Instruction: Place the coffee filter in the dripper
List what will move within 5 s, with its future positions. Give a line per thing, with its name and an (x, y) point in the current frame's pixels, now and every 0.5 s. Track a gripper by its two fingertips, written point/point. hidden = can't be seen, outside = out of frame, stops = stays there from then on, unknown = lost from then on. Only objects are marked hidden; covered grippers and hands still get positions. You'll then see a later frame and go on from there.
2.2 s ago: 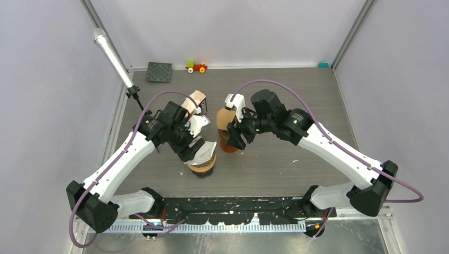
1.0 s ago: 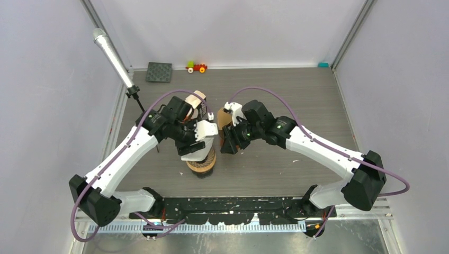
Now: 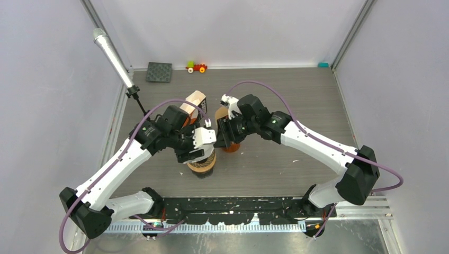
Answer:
robot's left gripper: (193, 142)/(195, 157) (193, 142)/(195, 158) (189, 141)/(193, 156) (185, 141)/(192, 157) (182, 141)/(191, 156) stops
robot's right gripper: (215, 146)/(224, 140) (213, 147)/(223, 142) (211, 149)/(221, 142) (210, 151)/(219, 144) (210, 149)/(219, 143) (208, 150)/(217, 144) stops

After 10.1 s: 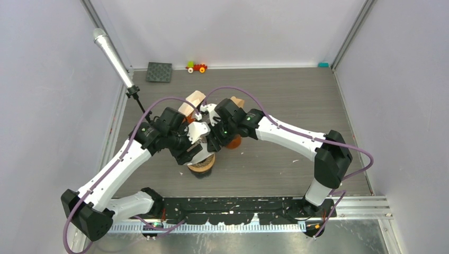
robot's left gripper: (183, 145)/(191, 159) (185, 143)/(193, 158) (184, 141)/(193, 157) (184, 140)/(194, 156) (184, 139)/(194, 157) (184, 135)/(196, 154) (187, 134)/(198, 153) stops
robot's right gripper: (209, 150)/(216, 144) (209, 150)/(217, 143) (209, 149)/(218, 143) (208, 148)/(218, 142) (208, 153)/(217, 145) (209, 148)/(219, 140) (214, 147)/(221, 137) (220, 171)/(218, 153) (213, 174)/(210, 157) (211, 173)/(207, 157) (208, 177)/(203, 162)

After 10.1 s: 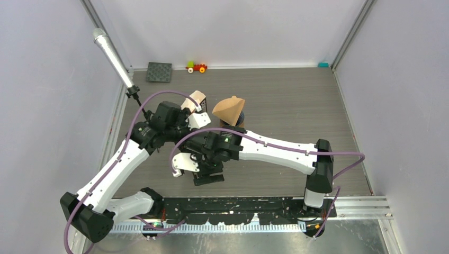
robot's left gripper: (189, 129)/(198, 149) (186, 128)/(196, 148) (187, 129)/(197, 148) (185, 130)/(196, 149) (186, 132)/(196, 151) (188, 130)/(199, 149) (194, 140)/(198, 151) (191, 130)/(201, 146) (176, 96)/(197, 111) (163, 93)/(186, 99) (165, 91)/(188, 99)
robot's right gripper: (212, 179)/(207, 161) (212, 174)/(208, 156) (213, 172)/(209, 154) (211, 173)/(207, 157) (212, 175)/(207, 159) (213, 174)/(208, 158) (221, 168)/(217, 151) (232, 149)/(233, 131) (274, 90)/(295, 80) (287, 89)/(310, 85) (285, 91)/(307, 87)

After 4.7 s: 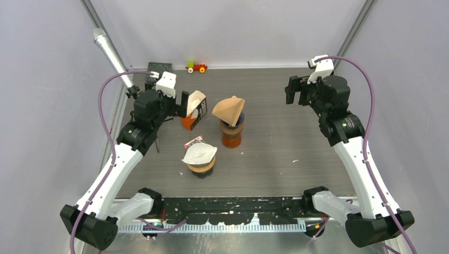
robot's left gripper: (163, 93)/(186, 100) (174, 91)/(195, 101) (194, 86)/(212, 96) (197, 91)/(214, 99) (200, 94)/(217, 102) (203, 95)/(219, 103) (199, 94)/(216, 101) (198, 94)/(215, 101) (197, 93)/(214, 101) (193, 90)/(211, 99) (171, 89)/(192, 94)
robot's right gripper: (287, 88)/(310, 84) (279, 94)/(299, 88) (239, 110)/(247, 91) (233, 128)/(233, 109) (235, 135)/(233, 118) (234, 139)/(233, 121) (233, 142)/(232, 125) (233, 141)/(231, 125) (230, 137)/(230, 119) (233, 128)/(235, 106) (266, 97)/(286, 88)

